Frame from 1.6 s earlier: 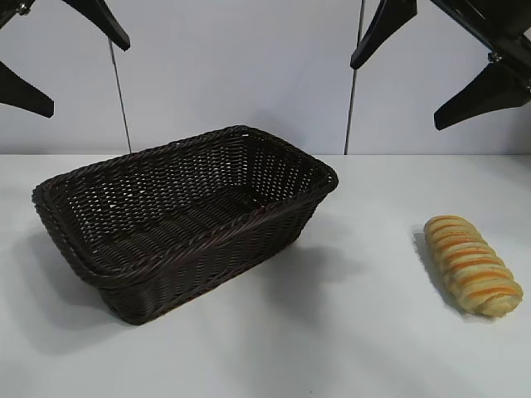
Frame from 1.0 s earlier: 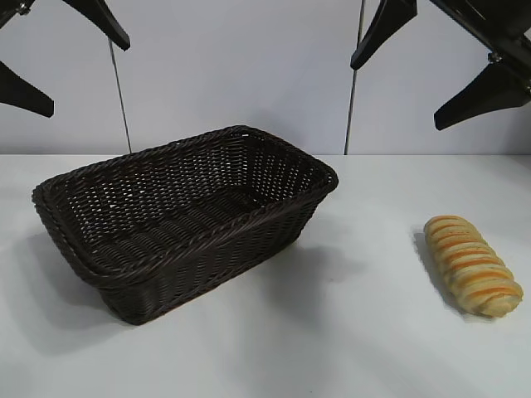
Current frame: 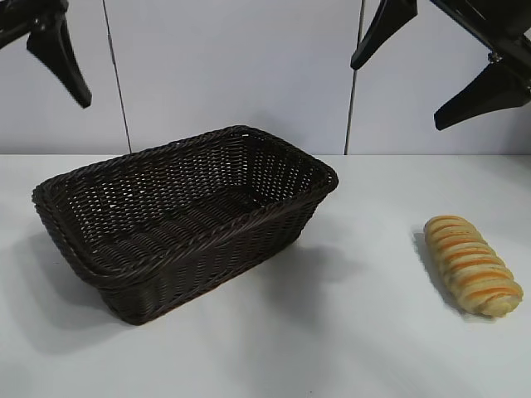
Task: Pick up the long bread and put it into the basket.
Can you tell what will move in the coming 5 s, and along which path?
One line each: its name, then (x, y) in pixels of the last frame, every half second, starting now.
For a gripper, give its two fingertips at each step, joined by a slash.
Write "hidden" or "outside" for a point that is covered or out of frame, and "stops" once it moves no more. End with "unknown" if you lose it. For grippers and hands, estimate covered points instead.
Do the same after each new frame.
dark wicker basket: (183, 221) (183, 221) (190, 221) (218, 223) (225, 210) (237, 210) (248, 217) (248, 216) (246, 221) stops
left gripper: (0, 129)/(87, 105) (37, 206)/(107, 176) (68, 260)/(119, 232) (84, 241)/(107, 235) (102, 210)/(120, 206) (119, 202)/(135, 197) (129, 212)/(146, 208) (112, 210)/(152, 200) (52, 170)/(121, 154) (0, 108)/(56, 100) outside

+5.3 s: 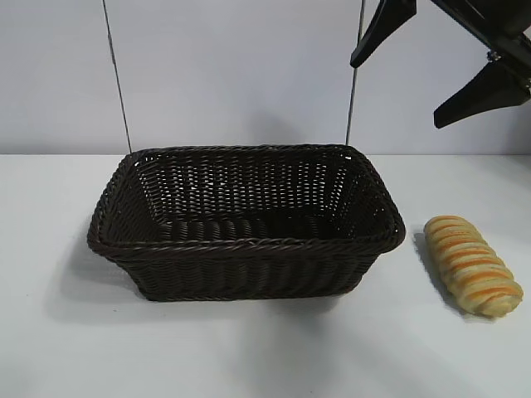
long striped bread: (471, 265) (471, 265) (471, 265) (471, 265) (471, 265) (471, 265) (471, 265) (472, 266) (476, 261) (478, 220) (403, 190)
right gripper: (353, 66)/(437, 124) (353, 66)/(437, 124) (353, 66)/(437, 124) (353, 66)/(437, 124) (392, 107)/(469, 144) (432, 150)/(503, 164) (462, 196)/(529, 190) (447, 251)/(523, 243) (467, 276)/(505, 268) (475, 238)/(511, 228) (405, 208)/(433, 197)

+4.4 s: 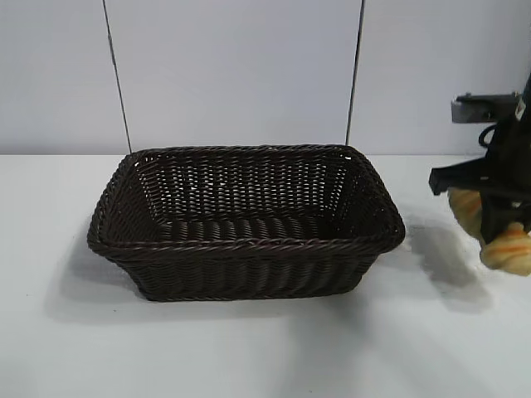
long striped bread: (493, 226) (418, 196) (343, 166) (274, 147) (255, 182) (249, 215) stops
right gripper: (490, 244)/(527, 235) (419, 214)/(449, 204) (348, 184)/(371, 172) (293, 168)/(305, 154) (288, 207)/(294, 190) (278, 238)/(284, 219) (264, 221)/(271, 202) (253, 151)/(275, 135) (368, 63)/(441, 47) outside outside

